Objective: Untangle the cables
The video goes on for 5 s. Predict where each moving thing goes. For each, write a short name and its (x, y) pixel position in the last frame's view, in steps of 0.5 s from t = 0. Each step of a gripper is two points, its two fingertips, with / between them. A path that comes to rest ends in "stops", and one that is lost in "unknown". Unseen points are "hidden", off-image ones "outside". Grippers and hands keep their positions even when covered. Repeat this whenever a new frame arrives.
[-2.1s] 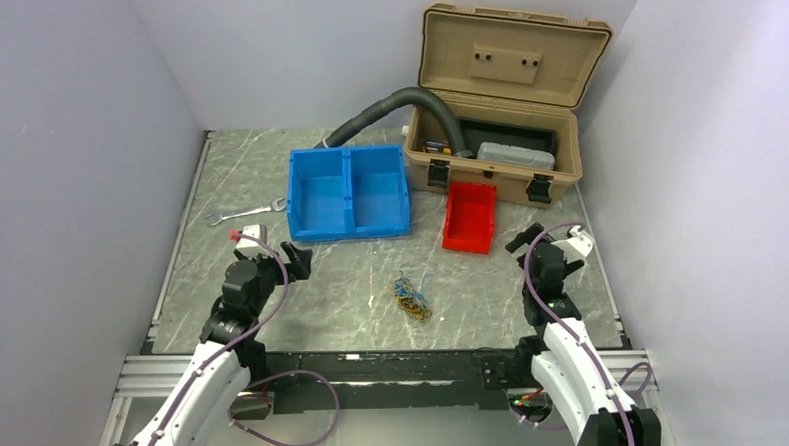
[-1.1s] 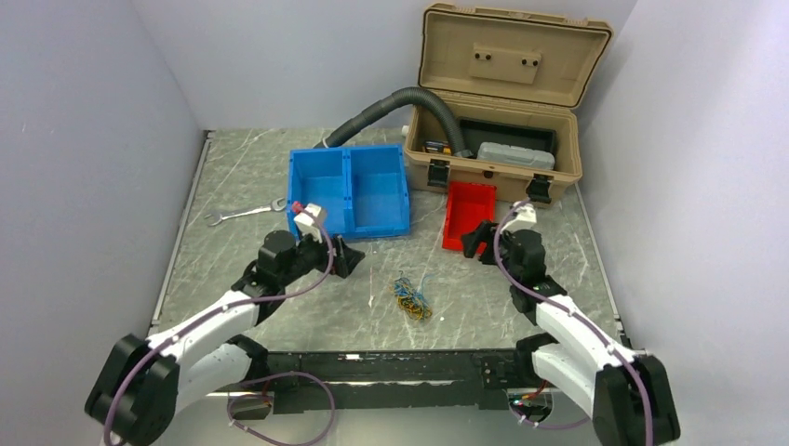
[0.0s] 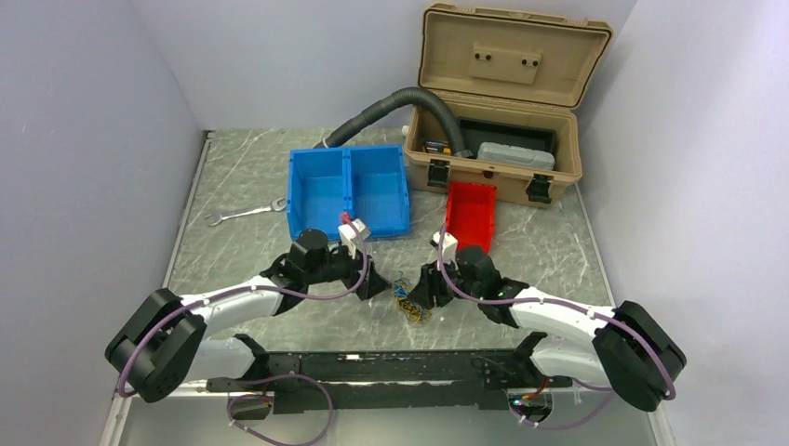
yellow and black cable bundle: (411, 301) (409, 284) (408, 269) (410, 271) (410, 272) (408, 271) (407, 271) (406, 271) (404, 272) (406, 270) (418, 267)
blue cable: (407, 292) (406, 271) (406, 259) (409, 261) (410, 262) (410, 262) (409, 261) (408, 261) (406, 261) (408, 260) (422, 258)
thin orange cable: (412, 303) (411, 287) (409, 273) (411, 275) (411, 276) (409, 275) (408, 275) (407, 275) (404, 276) (406, 273) (418, 271)
robot's left gripper: (374, 265)/(391, 284) (377, 259)/(394, 278) (373, 252)/(393, 270) (380, 254)/(399, 268) (391, 264)/(403, 272) (399, 264)/(399, 264) (396, 260)/(396, 260) (397, 262)/(397, 262) (396, 264)/(396, 264) (392, 261)/(392, 261) (384, 258)/(388, 261)
robot's right gripper: (407, 297)/(417, 290) (406, 276)/(406, 276) (400, 263)/(412, 256) (419, 254)/(439, 247) (426, 251)/(448, 246) (431, 250)/(452, 246) (421, 270)/(437, 267) (415, 274)/(425, 272) (411, 276)/(418, 274) (419, 266)/(419, 266) (429, 265)/(429, 265)

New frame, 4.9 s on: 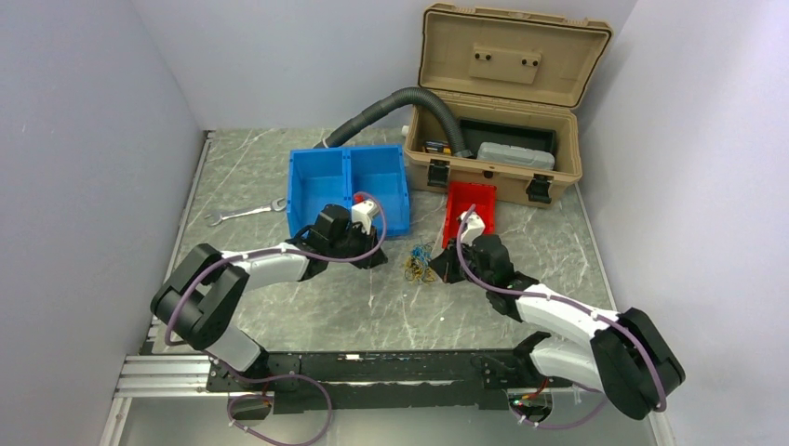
yellow and black cable bundle: (418, 267) (418, 269) (418, 270) (409, 275) (394, 283) (394, 285) (395, 281) (404, 271) (408, 259) (420, 264) (415, 269)
blue cable: (422, 257) (423, 258) (424, 259) (416, 263) (402, 269) (402, 271) (404, 268) (413, 258) (419, 253) (431, 257) (427, 260)
thin orange cable: (418, 271) (417, 272) (417, 274) (408, 278) (394, 285) (394, 287) (395, 283) (404, 273) (406, 261) (419, 266) (413, 270)
robot's left gripper: (385, 258)/(387, 260) (382, 259)/(402, 271) (398, 256)/(420, 264) (406, 267)/(406, 267) (387, 278)/(387, 278) (388, 275)/(388, 275) (392, 277)/(392, 277) (398, 271)/(398, 271) (386, 256)/(386, 256) (366, 254)/(380, 264) (374, 262)/(390, 275)
robot's right gripper: (429, 263)/(430, 263) (428, 269)/(429, 269) (429, 268)/(429, 267) (436, 264)/(436, 263) (447, 254)/(457, 254) (420, 268)/(440, 264) (403, 279)/(419, 273) (414, 268)/(415, 268) (432, 252)/(433, 252) (434, 263)/(435, 263) (425, 266)/(435, 264)

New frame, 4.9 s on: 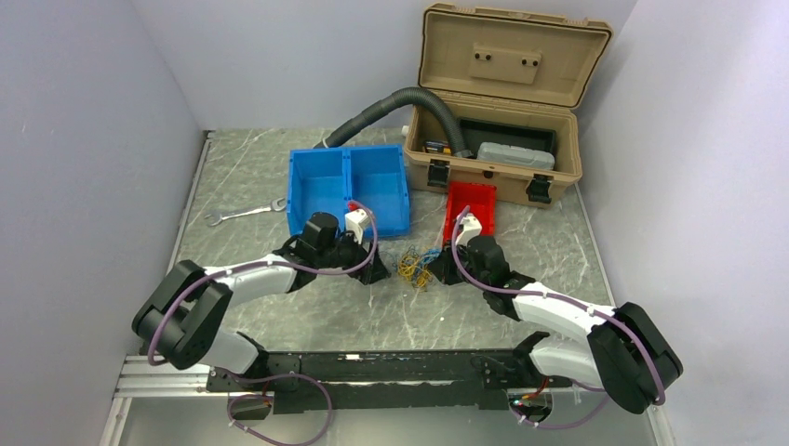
yellow and black cable bundle: (415, 270) (420, 267) (429, 266) (427, 271) (418, 277) (400, 279) (395, 279) stops
blue cable: (428, 260) (432, 262) (442, 267) (438, 275) (429, 281) (413, 284) (409, 284) stops
thin orange cable: (414, 271) (418, 267) (427, 266) (423, 270) (414, 275) (396, 278) (392, 277) stops
robot's left gripper: (374, 261)/(390, 274) (378, 260)/(396, 273) (392, 257)/(410, 266) (414, 265)/(422, 269) (399, 280)/(399, 280) (382, 275)/(384, 276) (363, 267)/(383, 276) (371, 292)/(387, 299) (378, 283)/(394, 287) (373, 268)/(389, 271) (365, 295)/(381, 298)
robot's right gripper: (428, 265)/(431, 265) (422, 259)/(443, 255) (448, 246)/(470, 247) (454, 250)/(475, 252) (451, 252)/(472, 254) (437, 262)/(458, 261) (433, 262)/(455, 260) (430, 265)/(452, 264) (415, 277)/(435, 272) (413, 271)/(433, 265) (409, 270)/(429, 262)

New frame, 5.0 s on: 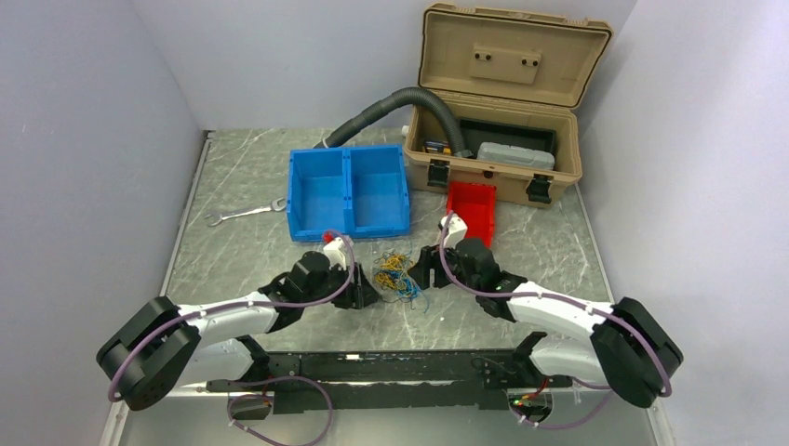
yellow and black cable bundle: (392, 274) (393, 273) (396, 272) (403, 268) (419, 260) (423, 267) (420, 270) (431, 262) (435, 265) (470, 273) (450, 269)
blue cable: (406, 286) (405, 288) (405, 290) (410, 287) (434, 272) (442, 271) (441, 273) (451, 265) (451, 270) (480, 274) (462, 274)
thin orange cable: (391, 271) (391, 271) (394, 269) (397, 265) (399, 259) (385, 262) (379, 264) (361, 247) (339, 256) (310, 255) (316, 247)
robot's left gripper: (365, 294)/(381, 297) (369, 293)/(384, 293) (374, 275)/(386, 273) (390, 266)/(390, 266) (369, 260)/(369, 260) (346, 268)/(346, 268) (341, 269)/(341, 269) (299, 253)/(299, 253) (263, 260)/(263, 260) (243, 273)/(243, 273) (291, 250)/(291, 250)
robot's right gripper: (408, 271)/(427, 264) (401, 279)/(415, 272) (400, 280)/(409, 276) (406, 275)/(409, 274) (450, 252)/(450, 252) (467, 253)/(468, 253) (462, 254)/(463, 254) (480, 253)/(481, 253) (492, 255)/(493, 256) (512, 261)/(512, 261) (471, 254)/(472, 254)

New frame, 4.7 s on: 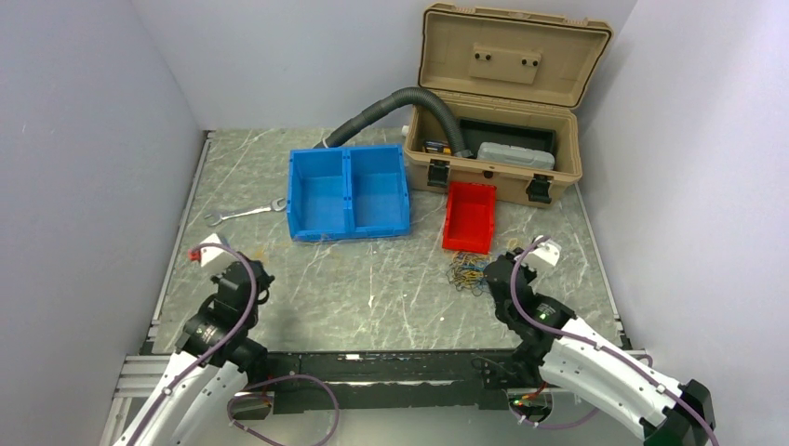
yellow and black cable bundle: (469, 272) (433, 266) (432, 266) (432, 266) (432, 266) (432, 266) (432, 266) (432, 266) (429, 265) (394, 273) (380, 293)
blue cable: (477, 274) (448, 274) (446, 274) (445, 274) (445, 274) (445, 274) (445, 274) (445, 274) (442, 274) (409, 274) (397, 292)
thin orange cable: (303, 255) (328, 240) (332, 208) (327, 185) (315, 179) (316, 178) (320, 188) (320, 202) (320, 208) stops
robot's left gripper: (258, 262)/(258, 262) (308, 234)/(308, 234) (315, 185)/(315, 185) (295, 163)/(295, 163) (276, 147)/(276, 147) (275, 152)/(275, 152) (298, 171)/(298, 171) (306, 185)/(314, 181) (287, 179)/(320, 169) (306, 224)/(336, 222) (343, 257)/(371, 264)
robot's right gripper: (502, 256)/(503, 256) (457, 255)/(458, 254) (452, 255)/(453, 255) (452, 256)/(452, 256) (452, 256)/(452, 256) (451, 257)/(452, 257) (451, 257)/(452, 257) (451, 256)/(452, 256) (448, 258)/(448, 257) (406, 251)/(406, 250) (413, 264)/(436, 260)

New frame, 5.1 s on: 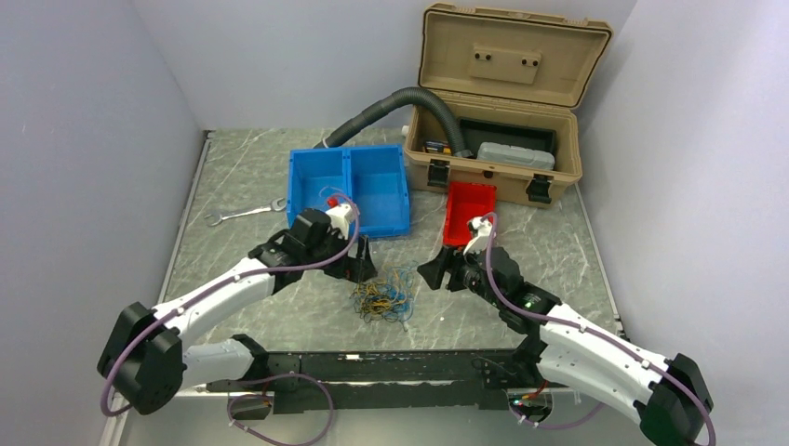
yellow and black cable bundle: (378, 299) (381, 302) (381, 301) (382, 301) (382, 300) (382, 298) (370, 283) (366, 278) (367, 282) (351, 264) (319, 259)
blue cable: (397, 299) (398, 301) (398, 301) (398, 301) (398, 301) (405, 289) (418, 277) (437, 269) (439, 261) (449, 254) (411, 254)
robot's left gripper: (349, 264)/(376, 273) (352, 278)/(377, 290) (352, 279)/(373, 296) (353, 277)/(373, 295) (358, 289)/(372, 301) (369, 295)/(369, 295) (349, 277)/(349, 277) (342, 275)/(342, 275) (343, 279)/(343, 279) (326, 267)/(326, 267) (285, 260)/(285, 260)
robot's right gripper: (419, 268)/(441, 264) (417, 291)/(434, 288) (412, 294)/(427, 291) (406, 299)/(419, 295) (406, 300)/(416, 296) (413, 288)/(414, 288) (465, 271)/(466, 272) (506, 260)/(506, 260) (520, 233)/(520, 233) (558, 245)/(559, 245) (549, 249)/(550, 250)

